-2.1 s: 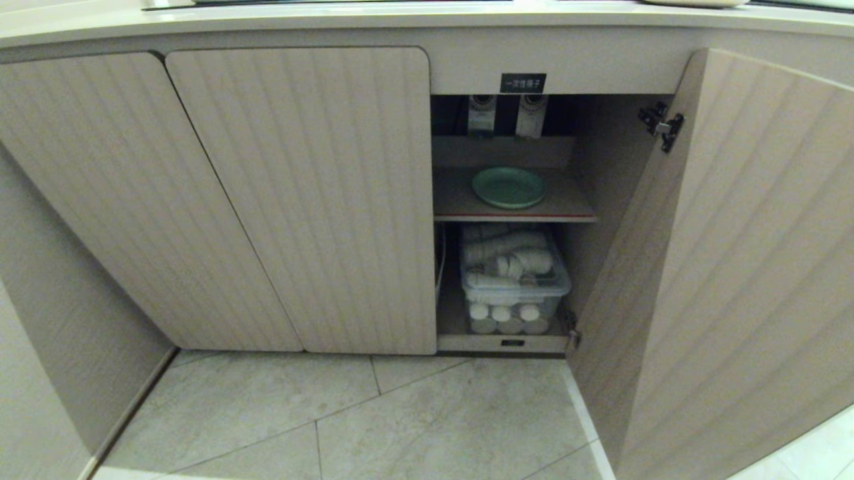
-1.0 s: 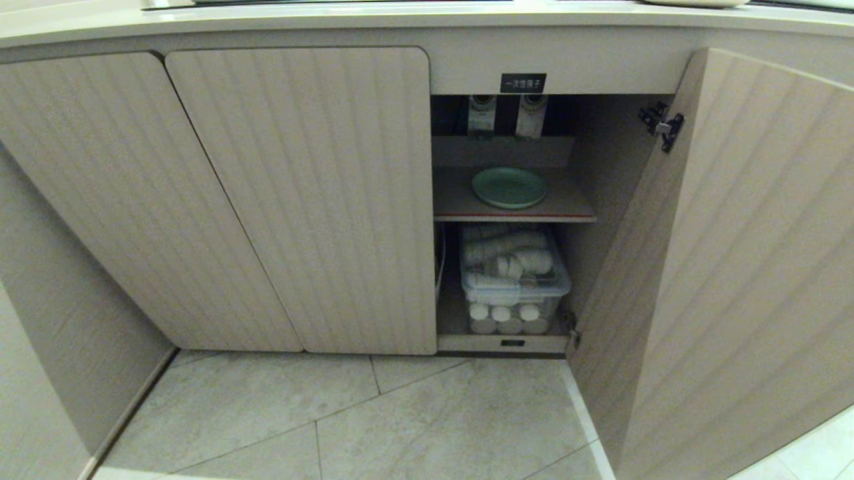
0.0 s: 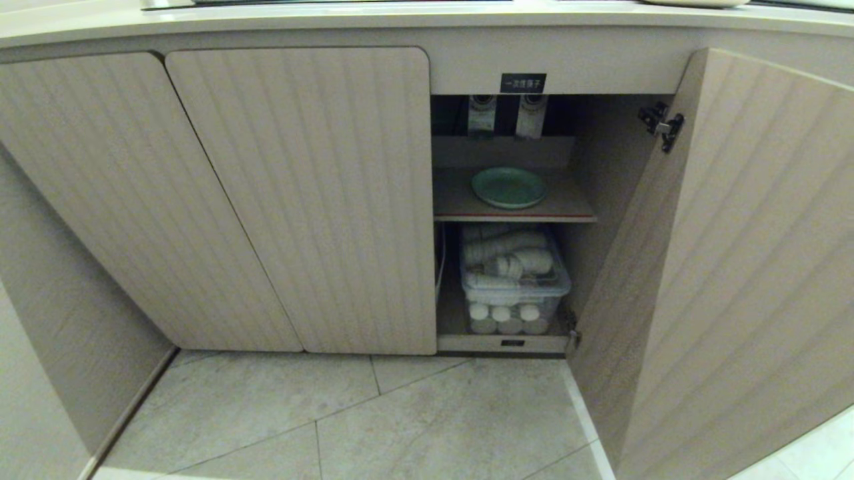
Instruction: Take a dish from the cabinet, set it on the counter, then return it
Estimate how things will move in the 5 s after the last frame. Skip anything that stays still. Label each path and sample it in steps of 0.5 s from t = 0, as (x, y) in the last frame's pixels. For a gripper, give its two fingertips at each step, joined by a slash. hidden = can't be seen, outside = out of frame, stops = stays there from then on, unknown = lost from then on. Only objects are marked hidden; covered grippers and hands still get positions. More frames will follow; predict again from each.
green plate: (508, 188) (509, 188) (528, 188) (534, 188) (531, 188) (532, 189) (536, 197) (548, 222) (562, 248) (574, 268) (578, 268)

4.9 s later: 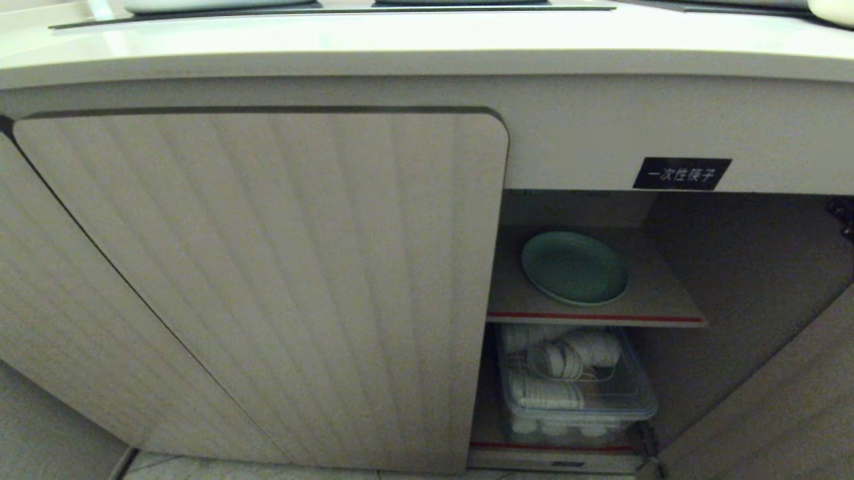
green plate: (574, 268) (609, 268) (639, 269) stops
robot's right gripper: outside outside outside outside outside outside outside outside (851, 466)/outside (826, 429)/(830, 429) (806, 383)/(809, 382)

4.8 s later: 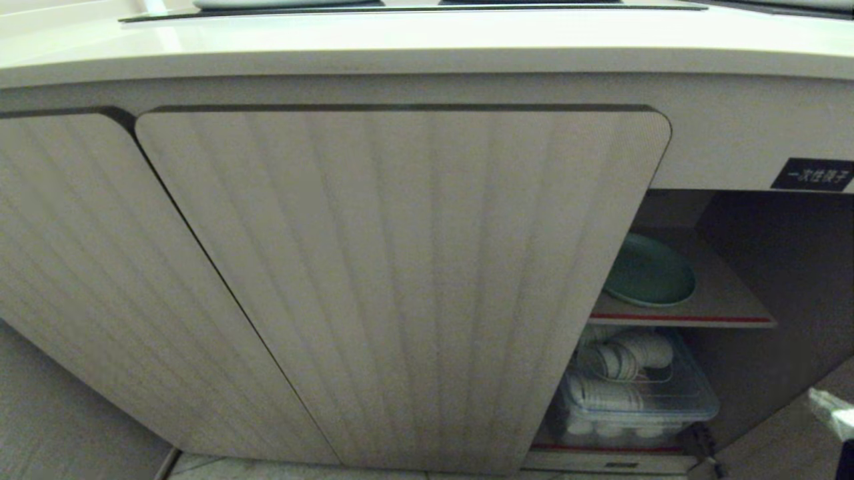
robot's right gripper: (813, 402)/(816, 402) (792, 360)/(795, 360) (767, 335)/(770, 334) (752, 315)/(755, 314) (735, 290)/(738, 289) (723, 283)/(725, 283) (713, 277)/(716, 277) (705, 274)/(708, 274) (700, 276)/(703, 275) (682, 280)/(714, 276) (672, 279)/(723, 273)

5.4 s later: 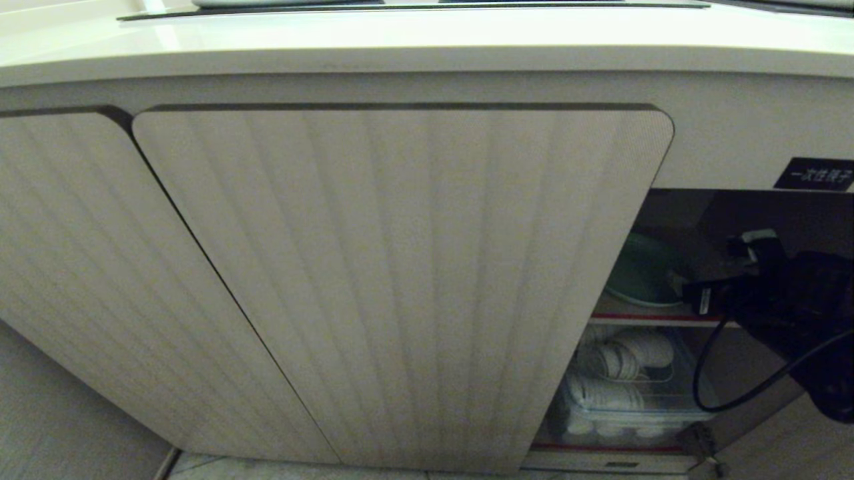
robot's right gripper: (670, 277)/(727, 271) (674, 277)/(735, 274) (672, 278)/(734, 275) (670, 279)/(731, 275) (667, 277)/(727, 273) (663, 275)/(722, 271) (659, 283)/(716, 282) (656, 284)/(713, 285) (653, 285)/(709, 287) (651, 280)/(707, 283) (649, 279)/(704, 282)

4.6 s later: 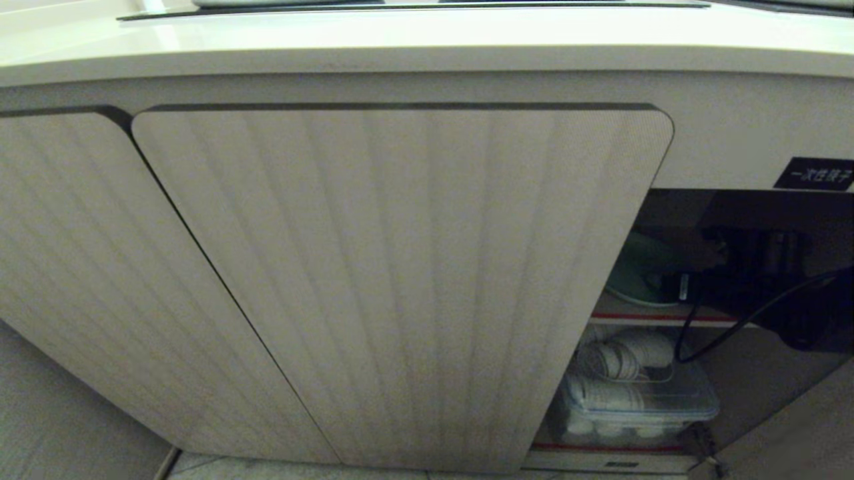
green plate: (643, 269) (643, 269) (643, 269) (643, 269) (643, 269) (643, 269) (643, 269) (634, 269) (626, 271) (623, 276) (626, 278)
robot's right gripper: (651, 280)/(706, 283) (648, 280)/(703, 283) (646, 285)/(700, 289) (645, 280)/(699, 286) (645, 278)/(699, 283) (645, 277)/(699, 282) (644, 277)/(698, 283) (652, 277)/(685, 282) (666, 278)/(668, 278) stops

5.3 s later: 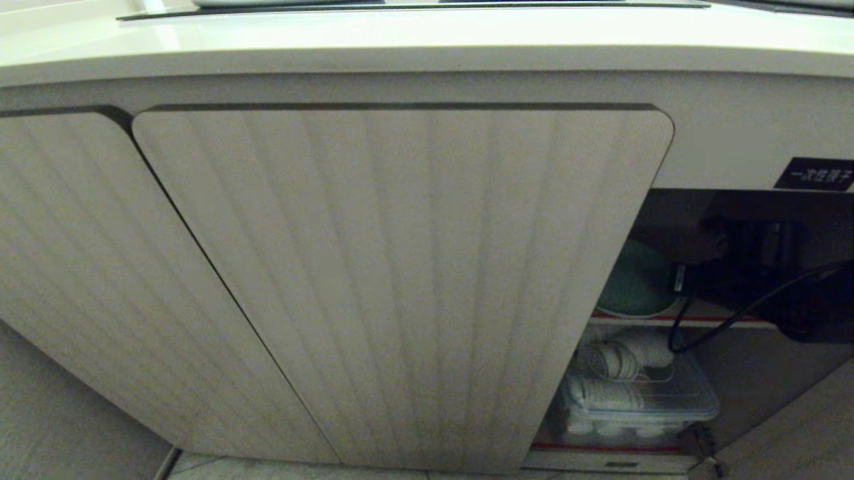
green plate: (627, 279) (633, 283) (642, 295) (655, 310) (664, 325) (672, 340) (679, 360) (686, 380) (691, 403) (686, 420) (682, 438)
robot's right gripper: (672, 276)/(674, 276) (679, 282)/(682, 282) (696, 291)/(699, 291) (717, 305)/(720, 306) (729, 321)/(732, 322) (739, 335)/(743, 336) (749, 353)/(753, 354) (761, 375)/(764, 376) (768, 397)/(772, 398) (769, 417)/(773, 418) (764, 431)/(768, 432)

